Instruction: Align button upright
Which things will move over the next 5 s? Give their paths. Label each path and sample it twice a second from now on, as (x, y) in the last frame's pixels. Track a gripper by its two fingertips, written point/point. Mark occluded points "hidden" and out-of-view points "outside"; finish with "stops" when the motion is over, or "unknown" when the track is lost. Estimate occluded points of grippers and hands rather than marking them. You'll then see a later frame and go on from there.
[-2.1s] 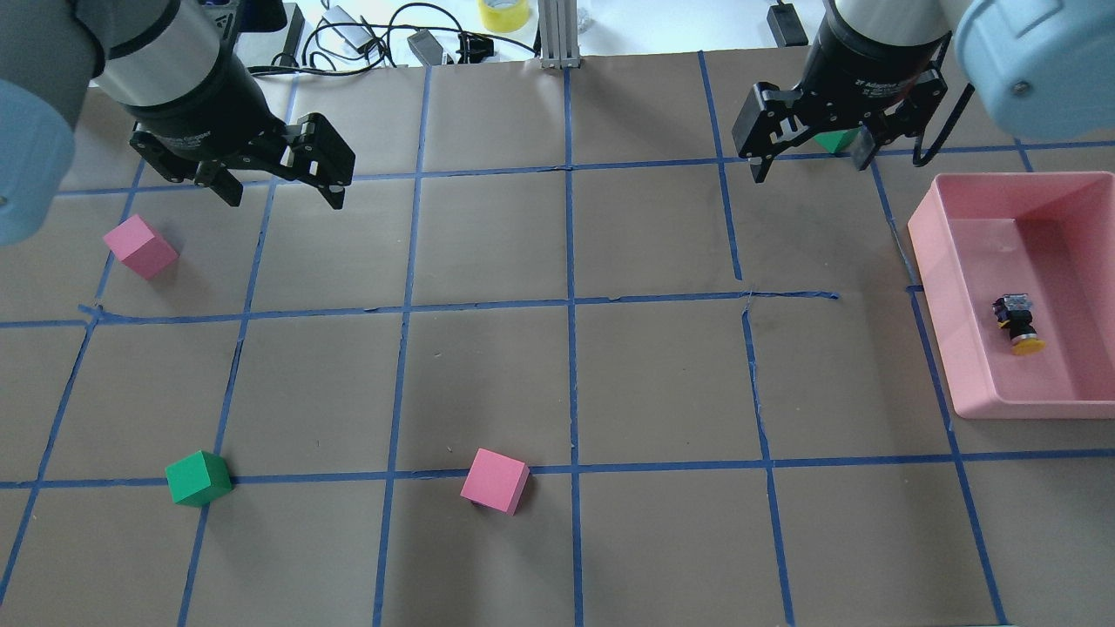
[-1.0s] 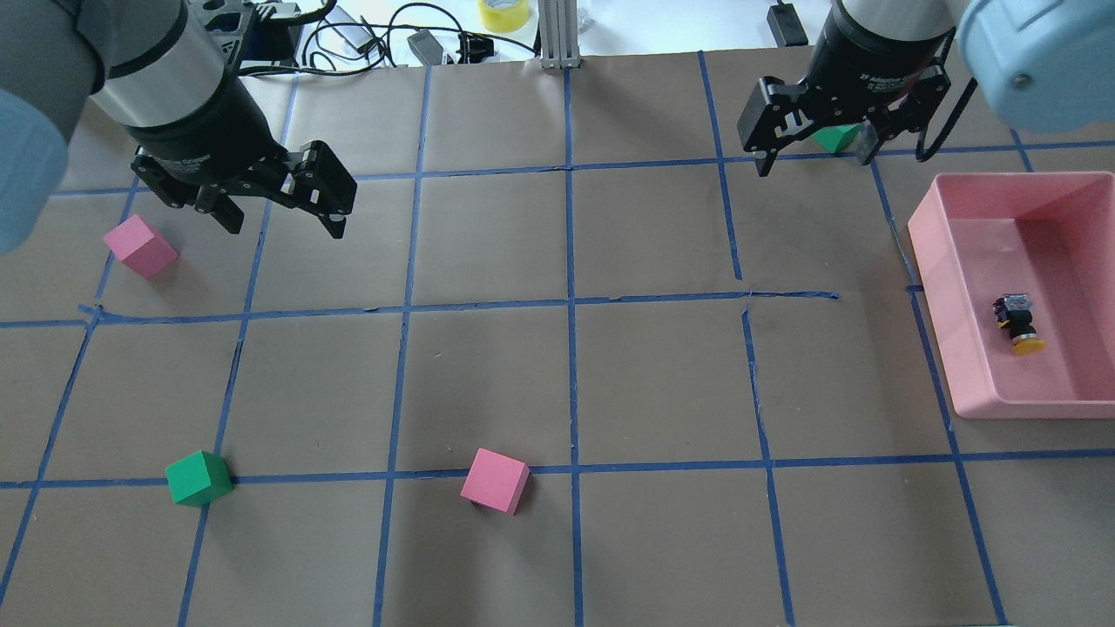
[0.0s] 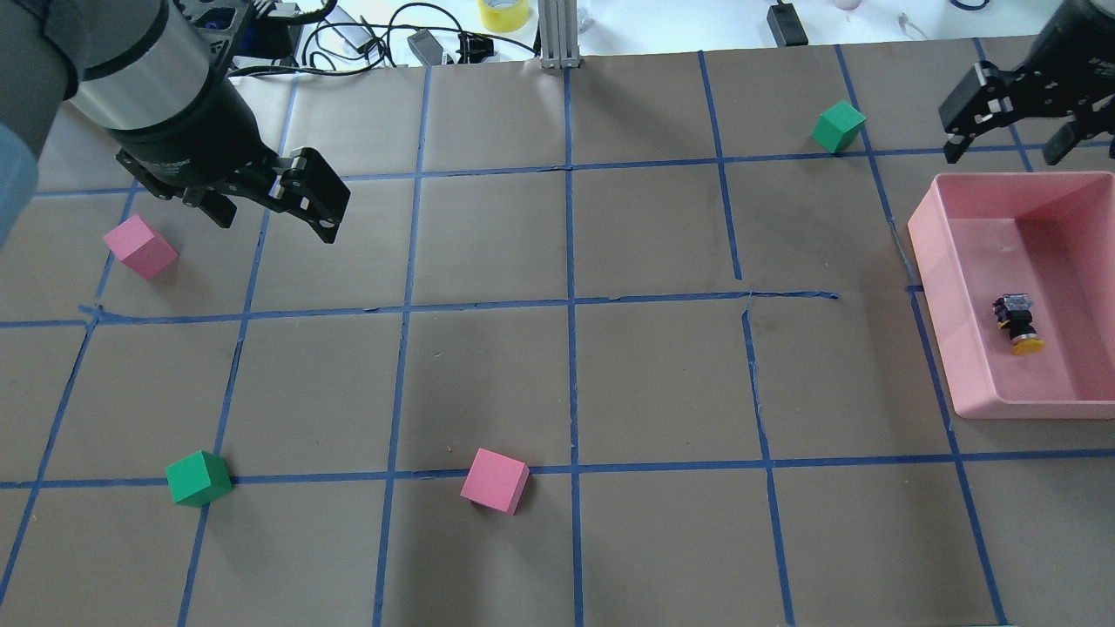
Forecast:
robot's right gripper: (952, 156)/(1044, 158) (1034, 184)/outside (1030, 242)/(1109, 245) (1017, 272)/(1087, 276) (1011, 276)/(1079, 280) (1009, 278)/(1076, 282) (1007, 276)/(1075, 279) (1004, 280)/(1070, 283) (999, 286)/(1064, 289) (998, 291)/(1063, 293) (998, 304)/(1063, 306)

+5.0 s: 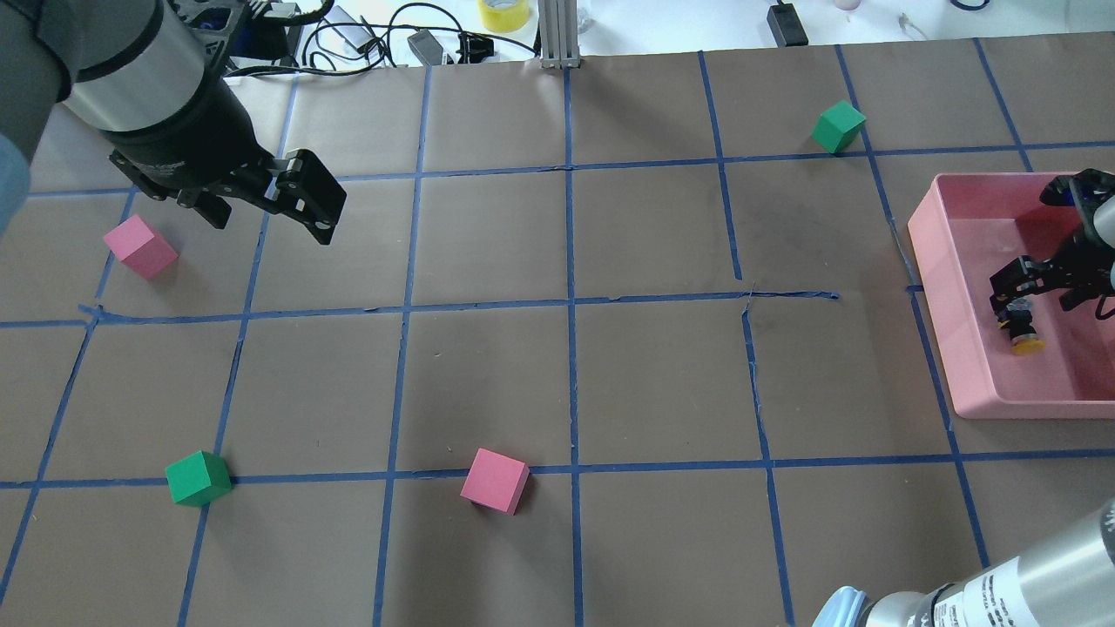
black push button with yellow cap: (1017, 324) (1022, 324) (1026, 324) (1031, 320) (1047, 284) (1073, 214) (974, 167) (741, 183) (610, 241) (563, 275) (558, 293)
robot's right gripper: (998, 304)/(1063, 305) (996, 307)/(1061, 308) (1004, 311)/(1047, 311) (1011, 310)/(1040, 310) (1032, 291)/(1061, 290) (1058, 211)/(1091, 208) (939, 139)/(972, 134) (713, 166)/(745, 165) (594, 223)/(624, 225) (547, 265)/(574, 266) (544, 280)/(570, 280)

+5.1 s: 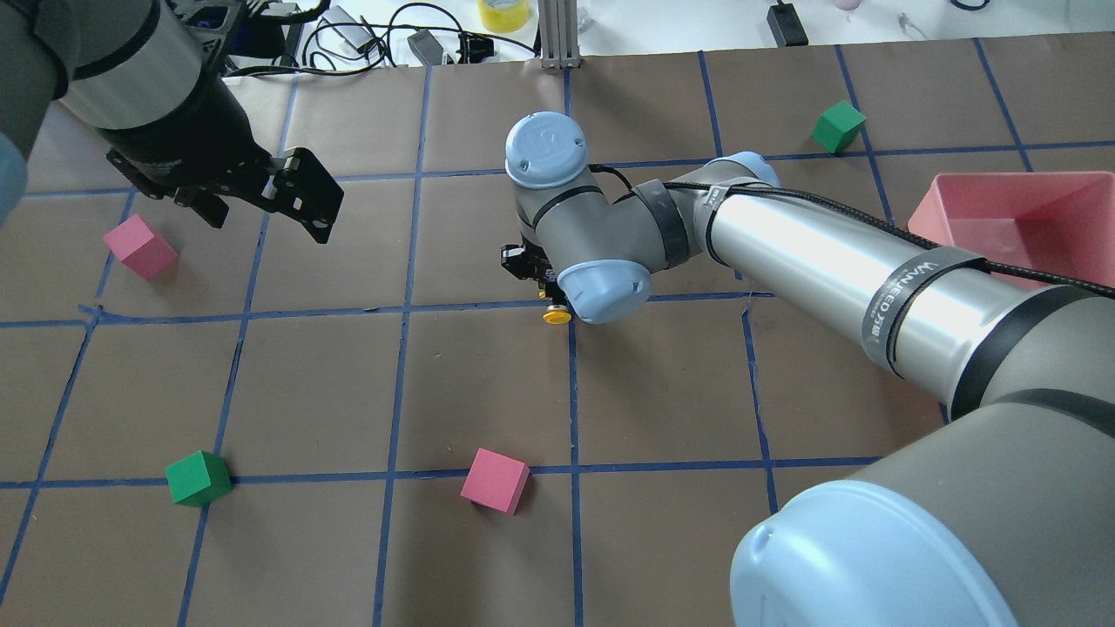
robot's left gripper: (227, 221)/(323, 234) (227, 220)/(323, 233) (221, 210)/(318, 224) (240, 210)/(333, 222) (260, 229)/(351, 234) (340, 258)/(428, 256) (427, 286)/(505, 280) (477, 304)/(546, 297) (509, 311)/(574, 303) (521, 315)/(583, 309) (532, 325)/(585, 321)
robot's right gripper: (544, 281)/(570, 281) (546, 290)/(572, 290) (545, 293)/(571, 293) (542, 298)/(583, 297) (540, 271)/(604, 264) (649, 212)/(724, 205) (773, 146)/(865, 142) (789, 145)/(883, 142) stops

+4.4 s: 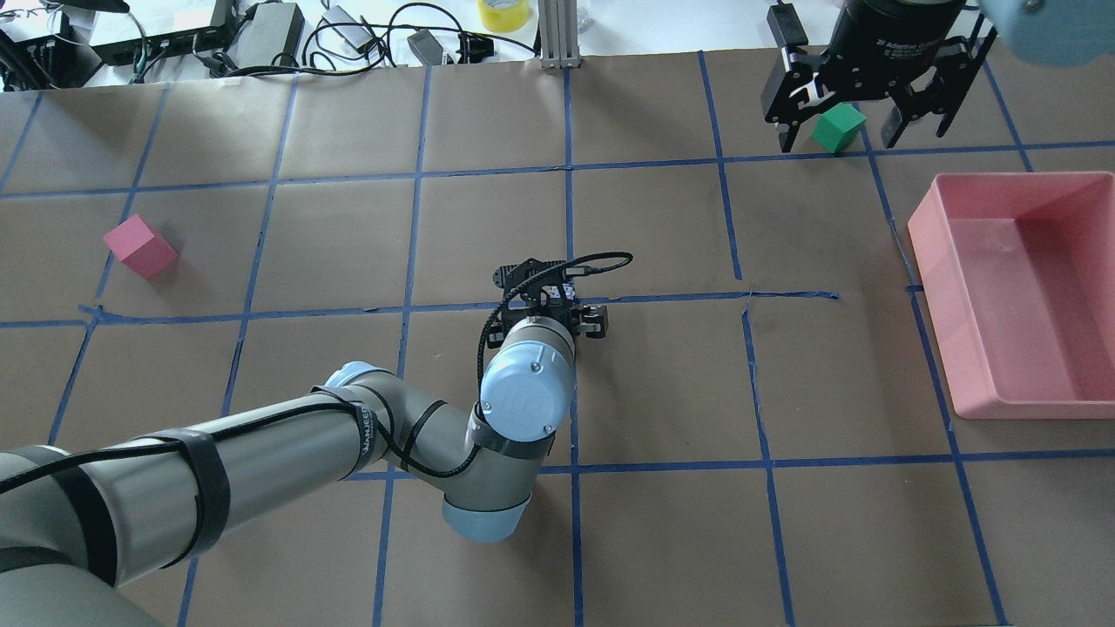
black push button with yellow cap: (561, 312) hidden hidden hidden (577, 273) (581, 276) (586, 279) (585, 282) (575, 286) (565, 291) (564, 291)
robot's left gripper: (518, 313)/(580, 306) (529, 325)/(586, 321) (547, 321)/(573, 320) (553, 296)/(580, 296) (557, 283)/(586, 277) (593, 310)/(615, 289) (593, 290)/(604, 264) (586, 295)/(595, 270) (578, 297)/(587, 274) (566, 301)/(575, 276) (550, 288)/(572, 231)

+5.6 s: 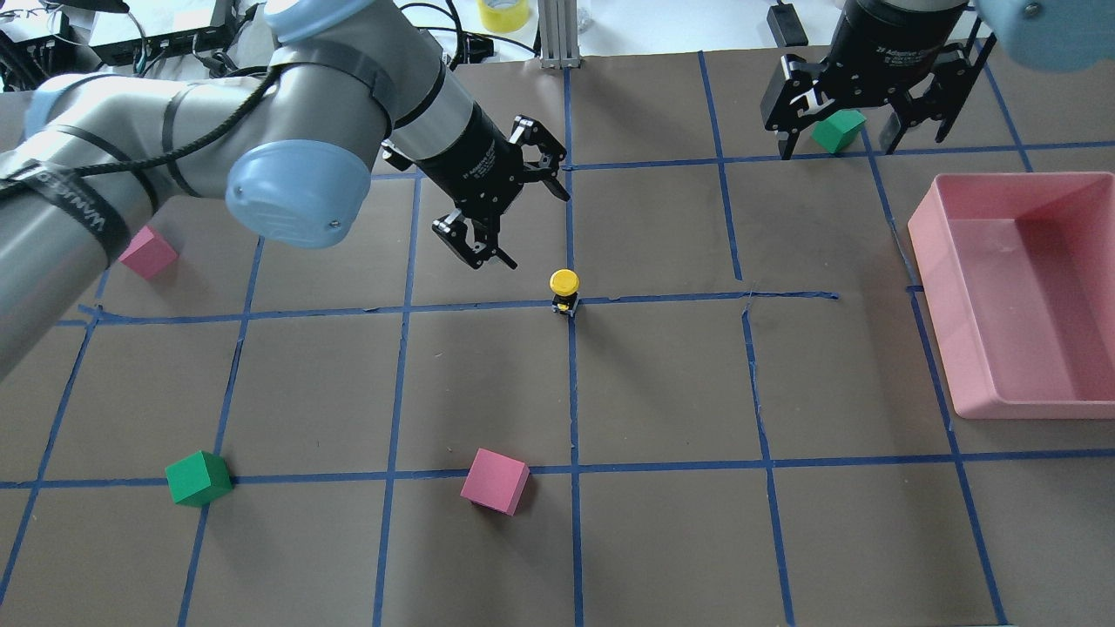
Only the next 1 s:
robot's left gripper: (490, 259)/(546, 199) (373, 259)/(462, 235) (282, 226)/(378, 219)

